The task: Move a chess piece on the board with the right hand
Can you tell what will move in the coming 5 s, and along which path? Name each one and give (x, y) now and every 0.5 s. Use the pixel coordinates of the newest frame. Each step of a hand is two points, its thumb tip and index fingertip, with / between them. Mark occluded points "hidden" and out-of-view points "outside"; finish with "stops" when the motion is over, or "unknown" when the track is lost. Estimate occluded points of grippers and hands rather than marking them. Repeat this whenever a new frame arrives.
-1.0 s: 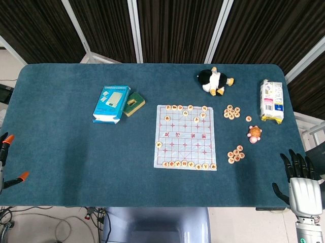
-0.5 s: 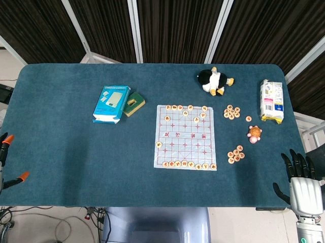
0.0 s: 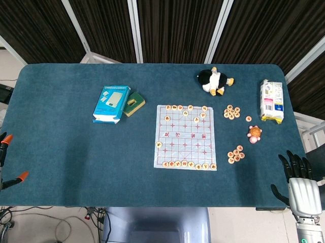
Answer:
right hand: (272, 185)/(279, 155) (271, 185)/(278, 155) (269, 186)/(275, 157) (264, 188)/(269, 159) (255, 186)/(256, 157) (235, 180)/(233, 153) (218, 176)/(216, 155) (211, 176)/(208, 159) (210, 174)/(208, 159) (208, 172)/(207, 160) (206, 172)/(205, 161)

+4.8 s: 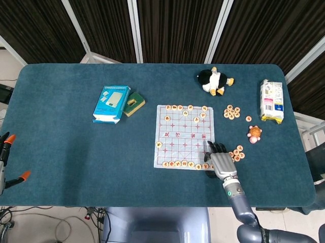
round wooden chess piece: (206, 166) (206, 166) (206, 166) (205, 166) (205, 163) (207, 154) (210, 150) (211, 150) (211, 151) stops
right hand: (206, 172)/(205, 161) (205, 171)/(205, 162) (205, 171)/(205, 162) (204, 170)/(205, 162) (204, 167)/(205, 159) (207, 159)/(208, 151) (209, 155)/(210, 147) stops

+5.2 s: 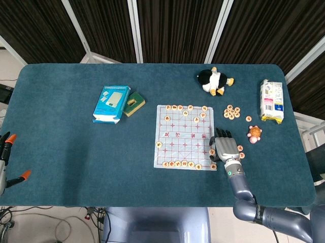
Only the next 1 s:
right hand: (211, 156)/(210, 145) (222, 152)/(221, 130) (253, 180)/(256, 150)

